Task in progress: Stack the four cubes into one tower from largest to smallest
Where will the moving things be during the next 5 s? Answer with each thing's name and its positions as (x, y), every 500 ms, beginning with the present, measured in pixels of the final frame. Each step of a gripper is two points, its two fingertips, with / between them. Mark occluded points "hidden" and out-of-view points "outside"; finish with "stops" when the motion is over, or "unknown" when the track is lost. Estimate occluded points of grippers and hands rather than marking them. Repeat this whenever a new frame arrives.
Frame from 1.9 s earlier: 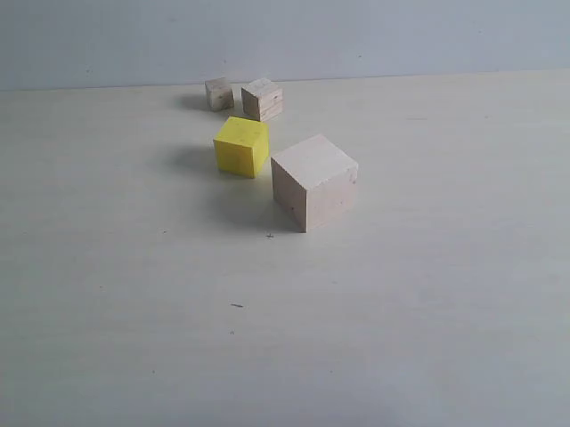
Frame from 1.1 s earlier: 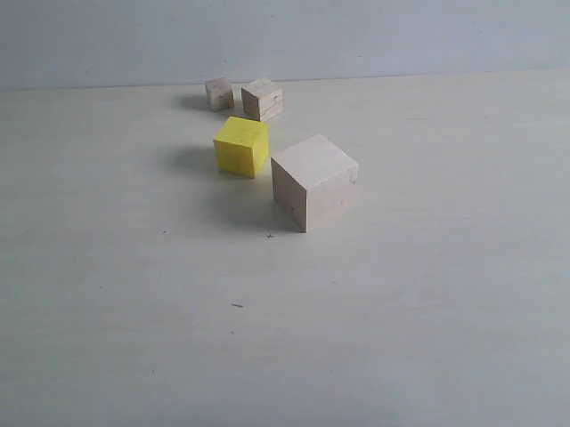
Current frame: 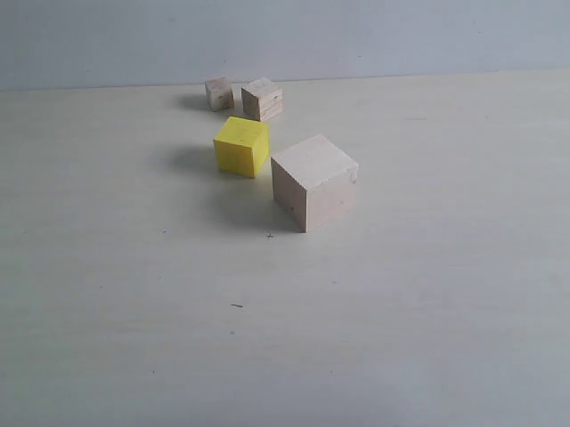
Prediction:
robot's left gripper: outside outside outside outside outside (255, 14)/(314, 36) (298, 63)/(345, 89) (314, 77)/(357, 104) (287, 41)/(343, 17) (330, 33)/(361, 85) outside/(270, 35)

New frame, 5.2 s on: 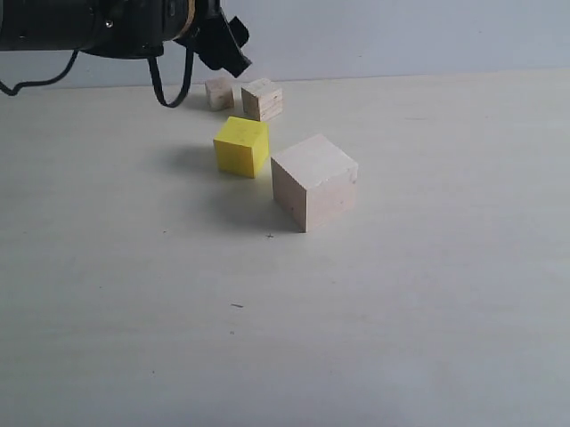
large wooden cube: (314, 181) (314, 181) (314, 181) (314, 181) (314, 181) (314, 181) (314, 181) (307, 187) (295, 195) (282, 204) (282, 206)
robot's left gripper: outside/(236, 34) (246, 35)/(309, 62) (265, 79)/(309, 122) (299, 46)/(343, 91) (309, 46)/(356, 87) (321, 42)/(370, 80) (325, 56)/(372, 94) (332, 89)/(364, 116) (317, 115)/(350, 136) (282, 146)/(299, 159) (244, 148)/(261, 161)

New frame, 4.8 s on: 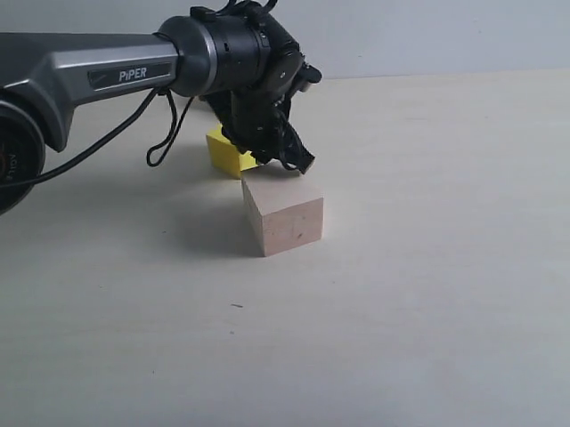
large wooden cube: (282, 206) (282, 206) (282, 206) (263, 214) (250, 219) (250, 219) (250, 219) (249, 217) (248, 215) stops
robot's left gripper: (250, 148)/(268, 160) (262, 139)/(280, 151) (329, 149)/(348, 163) (306, 183)/(323, 198) (295, 193)/(311, 210) (335, 192)/(350, 209) (254, 229)/(266, 246) (240, 244)/(250, 261) (221, 228)/(231, 245) (244, 237)/(254, 253) (253, 227)/(263, 243)

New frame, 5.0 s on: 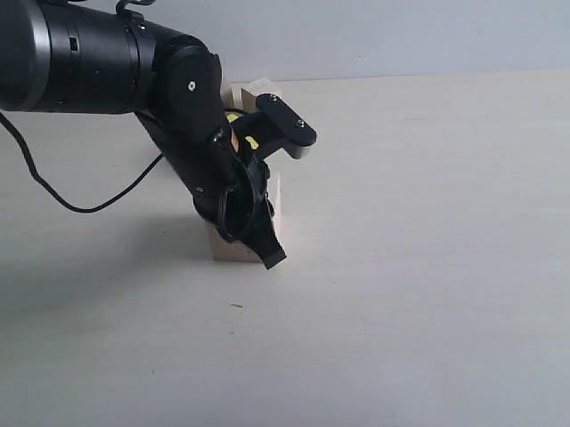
robot's left gripper: (253, 227)/(263, 243) (257, 222)/(268, 237) (254, 227)/(265, 242) (261, 166)/(263, 167) outside outside stops
robot's right gripper: outside outside outside outside outside outside outside outside outside outside (377, 68)/(378, 68)

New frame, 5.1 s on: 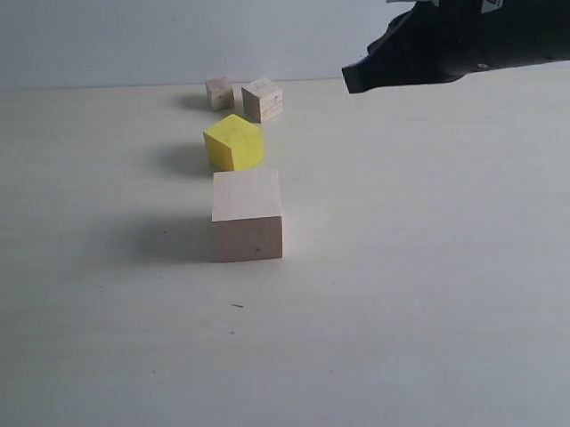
yellow cube: (233, 143) (233, 143) (233, 143) (233, 143) (233, 143) (233, 143) (234, 143) (233, 144) (233, 143) (240, 106) (255, 85)
robot's right gripper: (372, 60)/(373, 60) outside (334, 67)/(334, 67) (202, 109)/(236, 82) (186, 124)/(224, 94) (204, 128)/(244, 99) (220, 140)/(258, 113) (220, 163)/(258, 140) (222, 160)/(257, 139) (224, 114)/(264, 92) (235, 94)/(276, 64)

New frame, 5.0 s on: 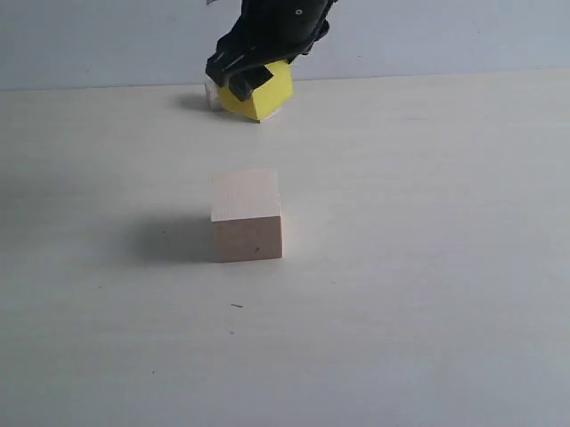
yellow cube: (255, 85) (230, 149) (232, 103) (236, 148) (241, 163) (243, 172) stops
robot's right gripper: (235, 94)/(276, 64) (233, 168)/(248, 127) (244, 124)/(245, 80) (250, 167)/(241, 123) (253, 180)/(248, 139) (253, 188)/(249, 148) (253, 190)/(249, 150) (253, 189)/(249, 150) (252, 189)/(250, 150) (252, 190)/(251, 148) (243, 184)/(248, 144)

